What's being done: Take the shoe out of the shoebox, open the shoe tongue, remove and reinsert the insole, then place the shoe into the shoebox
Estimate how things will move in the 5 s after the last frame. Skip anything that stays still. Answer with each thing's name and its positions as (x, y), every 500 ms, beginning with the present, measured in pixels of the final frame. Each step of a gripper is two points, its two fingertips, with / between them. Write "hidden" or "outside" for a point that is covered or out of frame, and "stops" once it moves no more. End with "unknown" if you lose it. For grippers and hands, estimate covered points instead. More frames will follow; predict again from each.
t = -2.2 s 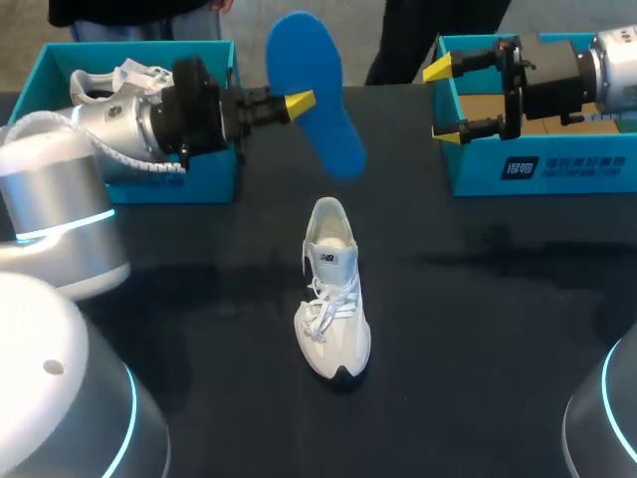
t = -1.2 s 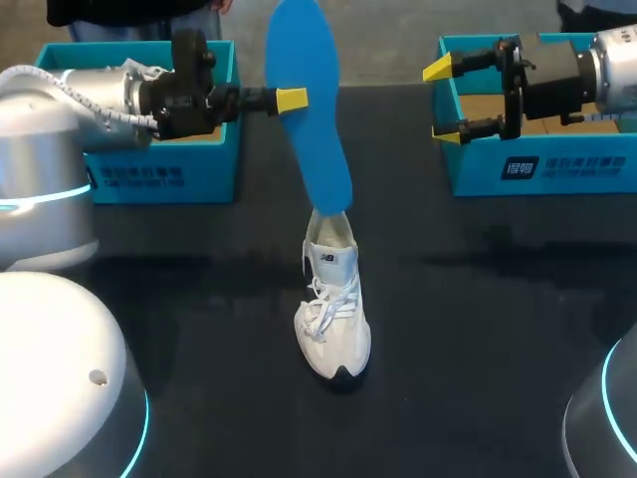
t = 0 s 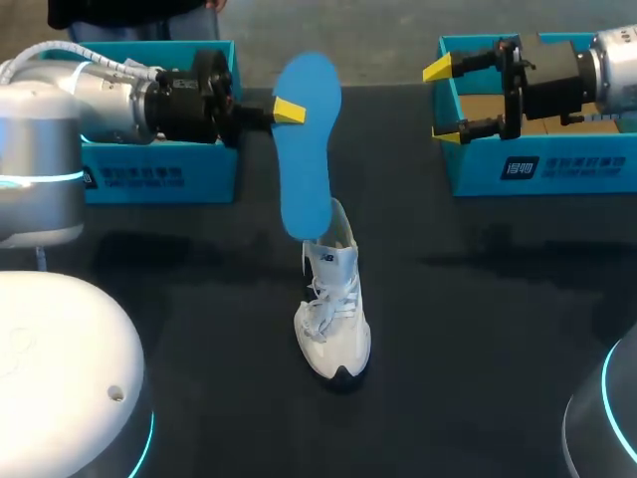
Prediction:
blue and black insole: (306, 142) (311, 142) (316, 142) (321, 142) stops
robot's left gripper: (304, 117)/(304, 115) (308, 119)/(307, 116) (313, 120)/(313, 117) (320, 116)/(320, 113) stops
robot's right gripper: (423, 80)/(432, 129) (405, 69)/(426, 117) (393, 58)/(424, 104) (360, 46)/(406, 89) (330, 48)/(388, 82) (315, 60)/(380, 83) (293, 61)/(361, 76) (287, 64)/(356, 72) stops

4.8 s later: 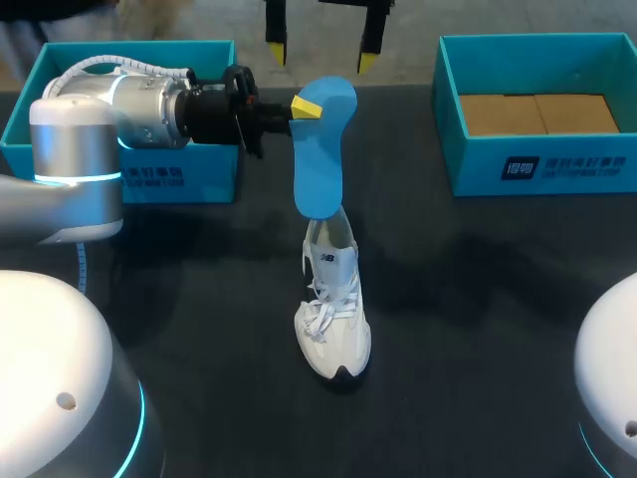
robot's right gripper: (286, 64)/(355, 71) (286, 64)/(355, 71) (286, 64)/(355, 71) (300, 50)/(367, 62) (332, 49)/(395, 71) (354, 54)/(407, 85) (369, 68)/(407, 106) (389, 78)/(409, 122) (392, 82)/(407, 128) (393, 90)/(405, 134) (393, 93)/(404, 137)

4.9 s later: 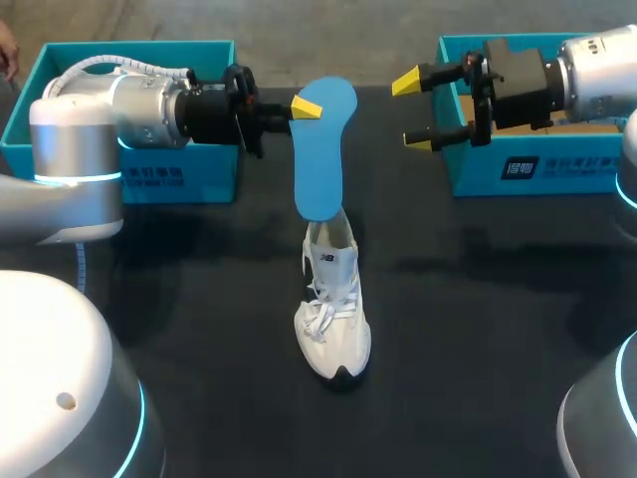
blue and black insole: (321, 145) (323, 130) (322, 116) (318, 104) (315, 89) (312, 89) (311, 92) (310, 96) (310, 99) (313, 103) (324, 105)
robot's left gripper: (320, 116)/(320, 113) (320, 110)/(320, 108) (317, 97)/(317, 97) (317, 99)/(317, 99) (314, 90)/(314, 92) (311, 93)/(310, 96) (310, 93)/(309, 96) (307, 94)/(307, 97) (308, 100)/(308, 102) (309, 102)/(309, 104) (325, 106)/(325, 108)
robot's right gripper: (393, 93)/(403, 137) (393, 93)/(404, 137) (394, 93)/(404, 138) (393, 93)/(404, 137) (393, 93)/(404, 137) (393, 93)/(404, 137) (393, 93)/(404, 137) (393, 93)/(404, 137) (393, 93)/(404, 137) (391, 91)/(402, 136) (346, 95)/(359, 138)

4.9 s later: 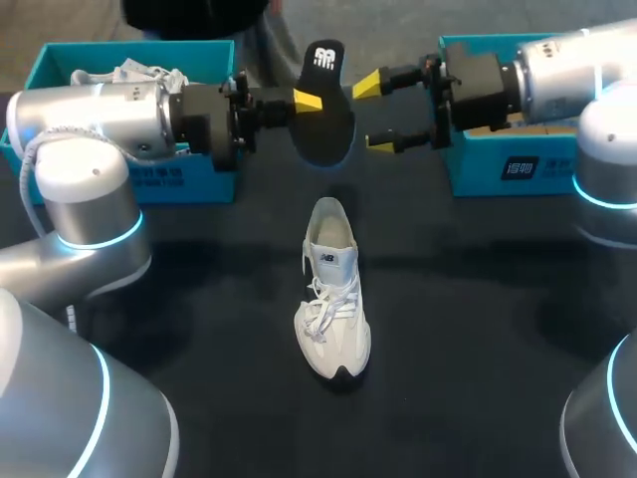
blue and black insole: (323, 106) (328, 105) (332, 105) (331, 102) (330, 101) (330, 91) (330, 80) (326, 74) (328, 73) (336, 78) (327, 89)
robot's left gripper: (320, 105)/(320, 108) (336, 102)/(337, 104) (331, 102)/(331, 104) (330, 100)/(330, 103) (327, 98)/(328, 107) (308, 84)/(308, 123) (281, 114)/(271, 148) (275, 122)/(261, 153) (275, 122)/(261, 152) (269, 132)/(248, 176) (266, 141)/(238, 189)
robot's right gripper: (355, 96)/(367, 139) (327, 103)/(336, 130) (327, 109)/(334, 131) (325, 115)/(328, 125) (326, 114)/(326, 116) (331, 111)/(332, 113) (330, 107)/(330, 107) (326, 103)/(326, 103) (326, 103)/(326, 103) (339, 108)/(339, 107) (332, 128)/(332, 127)

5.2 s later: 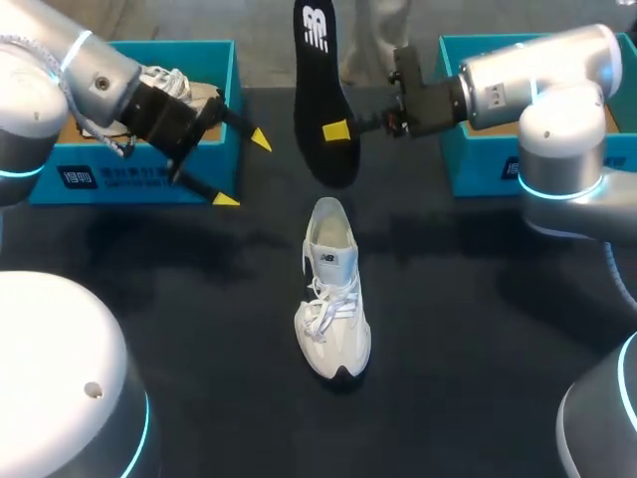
blue and black insole: (323, 94) (317, 105) (319, 121) (324, 125) (324, 125) (323, 133) (323, 139) (321, 150) (317, 162) (320, 170) (321, 180)
robot's left gripper: (267, 152)/(239, 200) (262, 168)/(236, 214) (265, 184)/(243, 231) (269, 192)/(247, 239) (269, 196)/(246, 241) (279, 184)/(257, 231) (290, 188)/(268, 233) (292, 183)/(270, 229) (293, 188)/(270, 233) (296, 186)/(273, 231) (290, 188)/(268, 233)
robot's right gripper: (325, 134)/(325, 133) (317, 145)/(317, 144) (320, 164)/(320, 163) (325, 166)/(325, 165) (325, 166)/(325, 165) (324, 173)/(324, 173) (325, 178)/(325, 178) (323, 186)/(323, 185) (317, 199)/(317, 198) (322, 205)/(321, 204) (320, 215)/(320, 214)

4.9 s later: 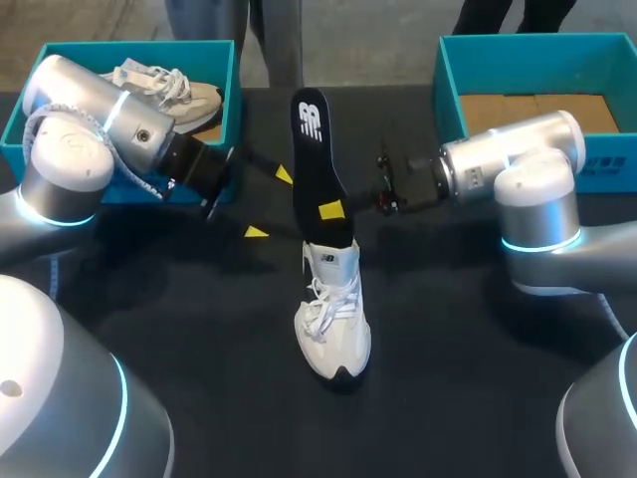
blue and black insole: (320, 178) (322, 189) (323, 199) (324, 202) (325, 204) (325, 206) (326, 207) (328, 211) (328, 218) (328, 224) (328, 227)
robot's right gripper: (321, 213)/(321, 212) (322, 225)/(322, 224) (323, 233)/(324, 232) (322, 240)/(322, 240) (322, 244)/(323, 242) (322, 238)/(323, 234) (321, 223)/(321, 219) (323, 228)/(323, 227) (324, 240)/(324, 239) (324, 239)/(325, 234) (324, 225)/(325, 223)

